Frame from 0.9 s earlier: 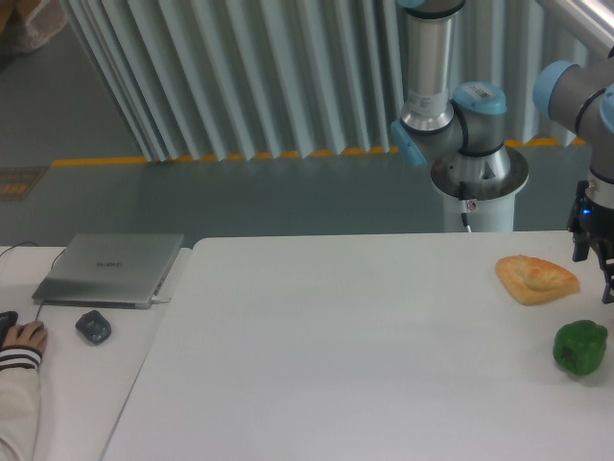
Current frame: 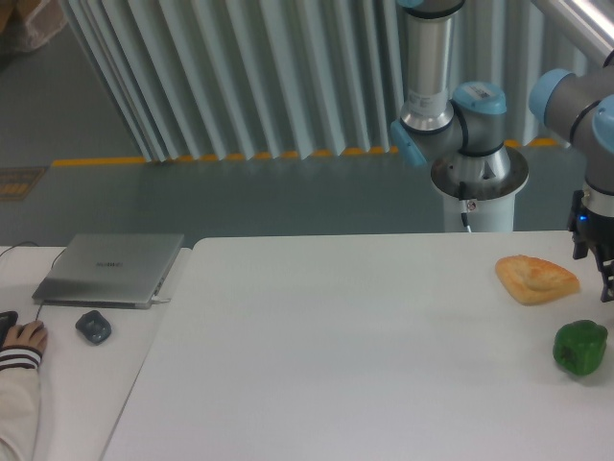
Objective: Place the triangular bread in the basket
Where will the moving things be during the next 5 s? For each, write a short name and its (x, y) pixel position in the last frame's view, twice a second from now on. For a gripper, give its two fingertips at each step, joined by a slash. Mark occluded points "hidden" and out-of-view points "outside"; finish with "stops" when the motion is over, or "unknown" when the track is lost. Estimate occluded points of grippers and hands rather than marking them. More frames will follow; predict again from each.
gripper: (609, 298)/(581, 259) (595, 300)/(568, 260) (544, 289)/(526, 250) (542, 283)/(531, 242) (549, 278)/(543, 236) (535, 301)/(529, 261) (527, 290)/(523, 250) (528, 285)/(525, 244) (533, 280)/(530, 250) (537, 277)/(533, 259) (534, 270)/(534, 270)

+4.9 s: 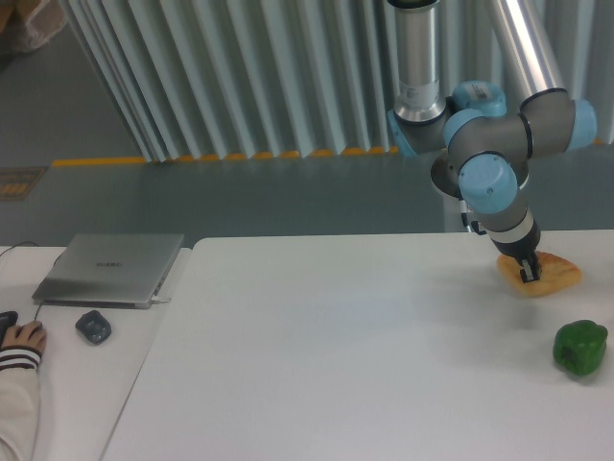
triangular bread: (539, 274) (547, 266) (561, 259) (592, 252) (612, 250) hidden hidden hidden hidden hidden hidden
gripper: (534, 270)/(534, 270) (542, 261)/(542, 261) (559, 244)/(559, 244) outside outside outside outside outside outside outside/(608, 255) (601, 274)/(574, 234)

